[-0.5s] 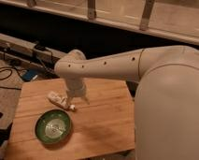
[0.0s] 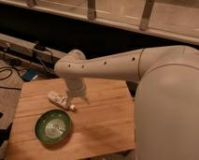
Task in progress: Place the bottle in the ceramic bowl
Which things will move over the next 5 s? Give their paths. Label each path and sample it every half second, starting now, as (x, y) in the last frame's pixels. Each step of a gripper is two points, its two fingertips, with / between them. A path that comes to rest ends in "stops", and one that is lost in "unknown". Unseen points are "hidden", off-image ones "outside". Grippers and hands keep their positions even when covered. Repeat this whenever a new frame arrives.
robot's right gripper: (69, 106)/(88, 103) (69, 106)/(88, 103) (69, 106)/(88, 103) (69, 106)/(88, 103) (69, 103)/(86, 95) (71, 100)/(84, 89) (63, 99)/(77, 89) (57, 99)/(69, 87) (57, 99)/(68, 87) (54, 103)/(66, 91) (53, 105)/(64, 95)

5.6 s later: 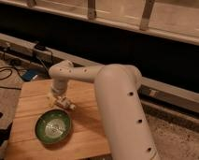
small plastic bottle with white cap: (61, 101) (59, 102) (58, 104) (58, 100) (56, 95) (56, 92) (55, 104) (52, 118) (50, 122) stops
green ceramic bowl: (53, 127) (53, 125) (53, 123) (53, 130) (52, 133) stops
robot's right gripper: (50, 108)/(61, 97) (53, 110)/(63, 100) (53, 110)/(63, 101) (55, 105)/(58, 103) (55, 98)/(56, 97) (56, 94)/(57, 93) (57, 105)/(58, 104) (52, 120)/(53, 119) (50, 125)/(52, 122) (45, 129)/(56, 119) (40, 133)/(60, 115)

